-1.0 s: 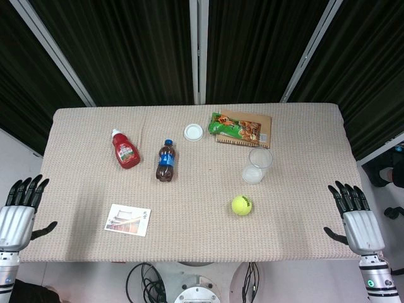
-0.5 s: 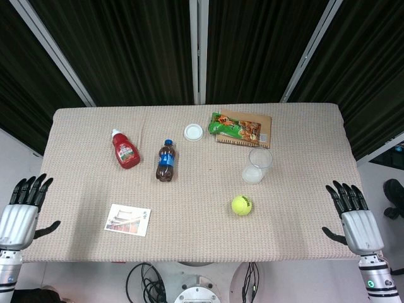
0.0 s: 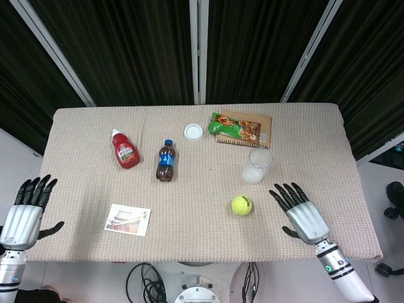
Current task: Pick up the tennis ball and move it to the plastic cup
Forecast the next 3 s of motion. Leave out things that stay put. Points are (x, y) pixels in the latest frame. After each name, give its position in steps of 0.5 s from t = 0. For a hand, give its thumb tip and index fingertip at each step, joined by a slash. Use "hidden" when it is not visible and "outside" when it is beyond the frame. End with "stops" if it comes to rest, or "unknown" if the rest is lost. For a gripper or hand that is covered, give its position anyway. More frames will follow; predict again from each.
yellow tennis ball: (241, 205) (241, 205) (240, 205) (241, 200) (250, 181) (259, 161) (258, 162)
left robot hand: (63, 223)/(56, 180) (59, 223)/(51, 180) (55, 222)/(47, 179) (54, 223)/(45, 180) (55, 224)/(47, 181) (57, 223)/(50, 181) (59, 221)/(53, 179)
right robot hand: (283, 228)/(270, 191) (257, 222)/(242, 190) (244, 216)/(228, 188) (242, 211)/(231, 190) (251, 192)/(241, 170) (258, 173)/(252, 150) (260, 167)/(254, 135)

